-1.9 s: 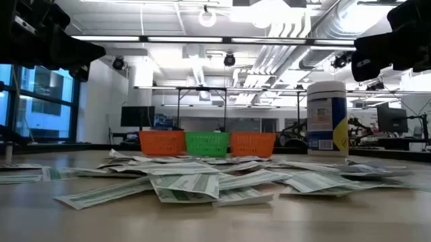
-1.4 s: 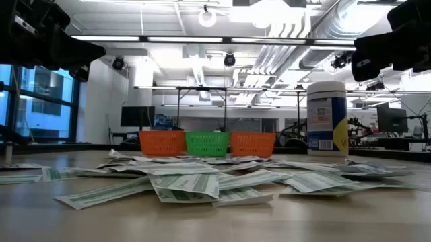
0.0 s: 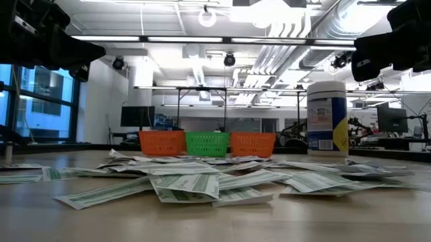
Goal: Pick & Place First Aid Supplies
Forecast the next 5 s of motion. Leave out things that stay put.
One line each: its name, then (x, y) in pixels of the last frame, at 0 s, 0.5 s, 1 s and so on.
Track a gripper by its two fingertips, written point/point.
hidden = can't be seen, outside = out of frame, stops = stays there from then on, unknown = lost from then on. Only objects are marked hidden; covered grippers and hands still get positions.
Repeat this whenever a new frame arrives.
robot's right gripper: (355, 45)/(355, 45) (355, 45)/(355, 45) (355, 45)/(355, 45) (357, 44)/(357, 44) (349, 81)/(349, 81) (370, 108)/(370, 108) (372, 116)/(375, 118) (350, 105)/(357, 116) (378, 119)/(387, 129) (381, 155)/(388, 157) (381, 172)/(384, 170)

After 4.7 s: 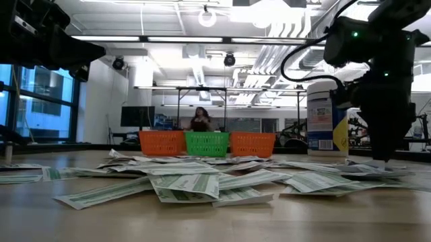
small white bandage packet: (372, 164) (370, 163) (368, 162) (347, 150) (313, 129) (279, 108) (262, 106) (257, 115) (252, 124) hidden hidden
robot's right gripper: (378, 162)/(384, 163) (384, 174)/(386, 172) (385, 168)/(385, 168) (345, 127)/(345, 127) (303, 69)/(303, 69) (274, 88)/(274, 88) (251, 118)/(251, 118) (253, 130)/(256, 131) (246, 127)/(258, 132) (247, 118)/(259, 121) (231, 46)/(237, 47)

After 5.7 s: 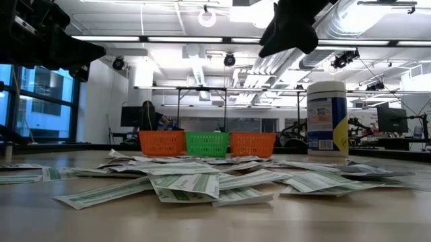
small white bandage packet: (343, 168) (343, 168) (343, 168) (343, 168) (343, 168) (343, 168) (343, 168) (327, 152) (310, 136) (293, 124) (279, 129)
robot's right gripper: (261, 56)/(262, 45) (276, 72)/(277, 65) (325, 108)/(322, 107) (344, 128)/(330, 133) (318, 134)/(309, 133) (327, 151)/(317, 150) (335, 164)/(324, 161) (333, 166)/(326, 164) (326, 156)/(326, 156) (280, 110)/(281, 110) (265, 128)/(266, 129)

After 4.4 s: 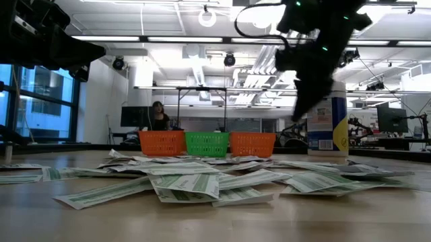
small white bandage packet: (296, 123) (282, 128) (267, 134) hidden hidden hidden hidden hidden hidden hidden hidden
green and white bandage packet: (310, 166) (310, 166) (310, 166) (310, 166) (310, 166) (310, 166) (310, 166) (310, 166) (311, 166) (308, 157) (291, 124)
green and white bandage packet: (315, 169) (315, 169) (315, 169) (315, 169) (315, 169) (315, 169) (315, 169) (315, 169) (315, 169) (314, 166) (309, 162)
robot's right gripper: (292, 120)/(292, 120) (268, 121)/(269, 121) (259, 134)/(263, 135) (256, 119)/(266, 123) (292, 110)/(297, 115) (330, 140)/(325, 143) (332, 158)/(327, 157) (331, 162)/(326, 160) (331, 168)/(328, 166) (325, 156)/(325, 156) (301, 105)/(301, 106)

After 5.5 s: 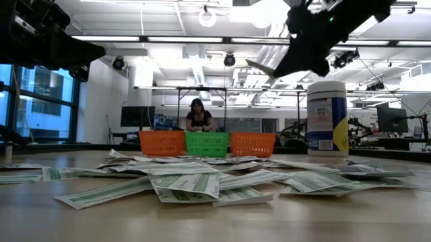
green and white bandage packet: (263, 69) (257, 101) hidden hidden hidden hidden hidden hidden hidden hidden hidden
robot's right gripper: (273, 78)/(274, 78) (259, 107)/(259, 107) (261, 136)/(262, 136) (257, 126)/(264, 130) (308, 109)/(314, 113) (376, 98)/(378, 101) outside/(429, 91) outside outside outside outside

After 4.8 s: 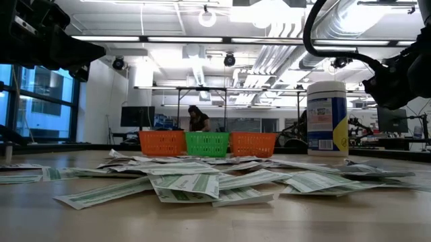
green and white bandage packet: hidden hidden (356, 80) (306, 95) (256, 110) hidden hidden hidden hidden hidden hidden
robot's right gripper: outside outside (363, 99)/(363, 99) (287, 85)/(287, 85) (247, 122)/(248, 122) (242, 129)/(249, 133) (252, 107)/(259, 113) (291, 125)/(297, 128) (294, 150)/(301, 150) (293, 156)/(302, 156) (293, 161)/(301, 160)

